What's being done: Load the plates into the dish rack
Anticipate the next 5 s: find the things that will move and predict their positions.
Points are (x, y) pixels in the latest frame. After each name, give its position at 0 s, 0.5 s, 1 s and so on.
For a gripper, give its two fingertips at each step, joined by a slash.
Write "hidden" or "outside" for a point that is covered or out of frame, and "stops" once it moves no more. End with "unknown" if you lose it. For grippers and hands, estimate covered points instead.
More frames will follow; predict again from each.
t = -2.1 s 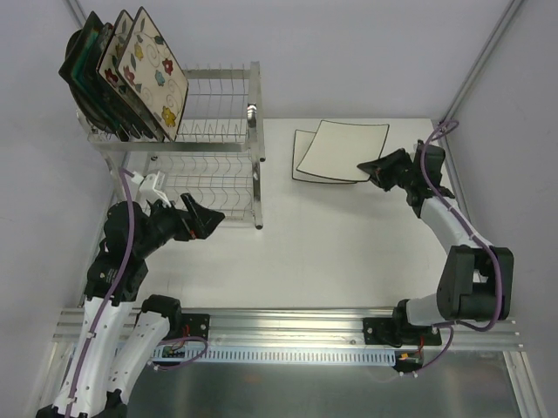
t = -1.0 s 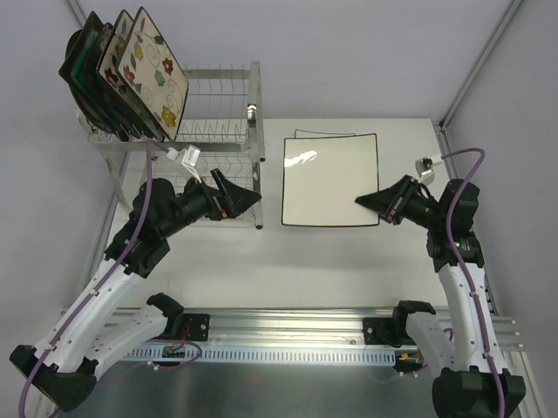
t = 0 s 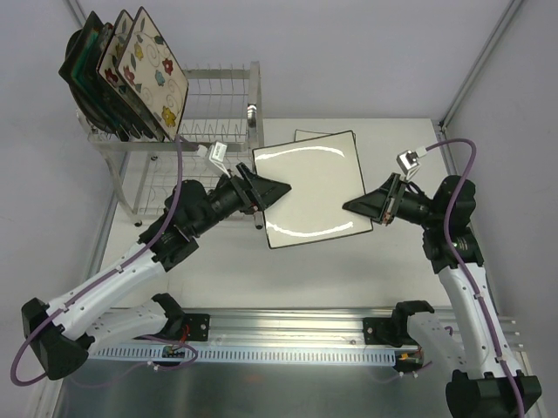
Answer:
white square plate with black rim: (311, 190) (310, 191) (308, 193) (307, 195) (302, 201) (288, 186) (272, 128) (256, 69) (217, 48) (168, 42) (160, 46)
robot's left gripper: (278, 188)/(290, 185) (282, 191)/(290, 190) (283, 195)/(287, 194) (283, 196)/(286, 196) (278, 192)/(280, 193) (271, 183)/(274, 184) (268, 124)/(272, 126) (243, 64)/(248, 66) (177, 20)/(183, 21) (138, 18)/(144, 18) (140, 34)/(145, 34)
robot's right gripper: (344, 204)/(344, 205) (341, 203)/(341, 204) (341, 205)/(341, 205) (342, 207)/(342, 208) (341, 207)/(349, 209) (351, 201)/(371, 204) (367, 203)/(395, 208) (368, 206)/(396, 210) stops

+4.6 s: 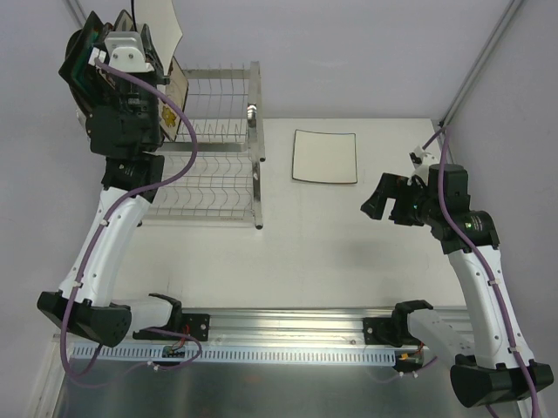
white square plate with black rim: (156, 41) (161, 48) (167, 55) (175, 60) (179, 64) (177, 67) (176, 70) (175, 71) (173, 73) (170, 74) (166, 75)
robot's left gripper: (137, 22)/(143, 22) (142, 35)/(147, 35) (149, 44)/(155, 44) (158, 55)/(163, 55) (163, 63)/(167, 63) (160, 70)/(165, 70) (160, 76)/(165, 76) (160, 79)/(165, 79) (159, 82)/(169, 82) (152, 86)/(175, 85) (144, 91)/(178, 89)

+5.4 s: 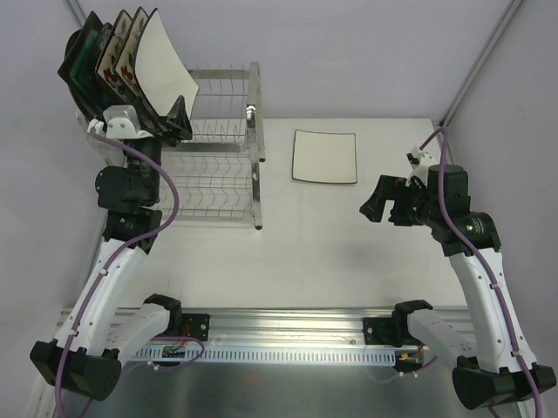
white square plate with black rim: (324, 157) (324, 157) (324, 157) (324, 157) (324, 157) (324, 157) (324, 157) (321, 155) (320, 157) (327, 171) (336, 188)
robot's left gripper: (137, 96)/(178, 95) (126, 122)/(167, 116) (130, 158)/(169, 154) (185, 223)/(213, 223) (197, 242)/(223, 243) (189, 240)/(217, 239) (187, 239)/(215, 238) (187, 239)/(215, 238) (186, 239)/(214, 238) (187, 239)/(215, 238) (202, 247)/(226, 243)
robot's right gripper: (362, 209)/(391, 211) (362, 209)/(391, 211) (360, 202)/(388, 206) (351, 185)/(373, 198) (354, 178)/(370, 195) (350, 173)/(360, 190) (345, 161)/(352, 177) (342, 165)/(346, 175) (343, 174)/(343, 174) (350, 187)/(350, 188) (361, 203)/(361, 203)

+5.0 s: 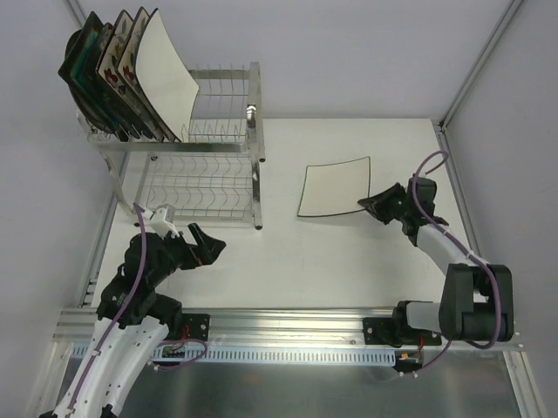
white square plate with black rim: (336, 188) (343, 188) (349, 181) (338, 177) (327, 173) (322, 177) (321, 175) (320, 173) (319, 174) (316, 179) (309, 181)
robot's left gripper: (200, 246)/(224, 242) (213, 236)/(232, 232) (239, 206)/(255, 200) (261, 188)/(279, 180) (271, 177)/(289, 169) (281, 174)/(293, 167) (291, 174)/(300, 168) (294, 180)/(301, 176) (296, 181)/(298, 180) (293, 182)/(294, 181) (286, 185)/(288, 185)
robot's right gripper: (360, 201)/(360, 201) (370, 205)/(370, 206) (378, 202)/(378, 202) (372, 200)/(372, 200) (367, 198)/(367, 199) (364, 201)/(364, 201) (365, 197)/(365, 197) (365, 198)/(365, 198) (365, 198)/(365, 198) (364, 205)/(365, 207) (362, 209)/(375, 214)

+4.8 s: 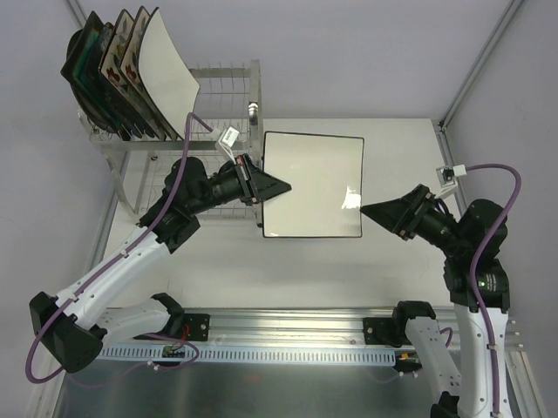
white square plate with black rim: (313, 185) (305, 178) (285, 133) (267, 78) (206, 43) (195, 45) (191, 49) (191, 53) (192, 57) (191, 60) (191, 63)
robot's left gripper: (289, 184)/(290, 184) (281, 178)/(283, 179) (257, 129)/(260, 131) (241, 77)/(245, 79) (184, 33)/(189, 34) (163, 28)/(169, 28) (174, 39)/(179, 39) (173, 51)/(178, 50) (177, 60)/(182, 60) (178, 68)/(183, 68) (177, 73)/(182, 73)
robot's right gripper: (363, 207)/(370, 212) (368, 211)/(387, 216) (376, 216)/(402, 222) stops

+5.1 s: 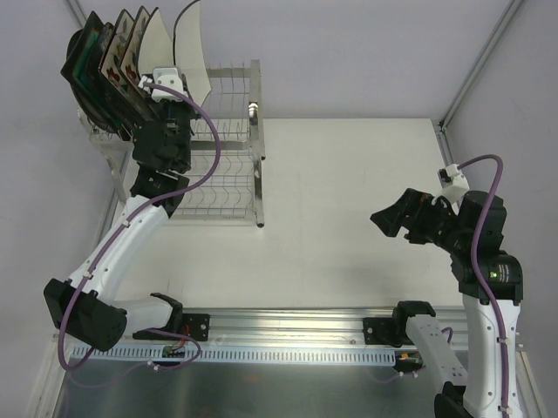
white square plate with black rim: (191, 64) (190, 66) (192, 68) (193, 68) (194, 69) (193, 71) (190, 71) (179, 74) stops
robot's left gripper: (177, 74)/(182, 73) (177, 80)/(182, 79) (179, 85)/(184, 85) (182, 90)/(190, 90) (183, 91)/(195, 91) (179, 94)/(193, 93) (177, 94)/(193, 93) (163, 96)/(191, 92) (156, 98)/(197, 92) (156, 99)/(197, 92) (150, 105)/(191, 98)

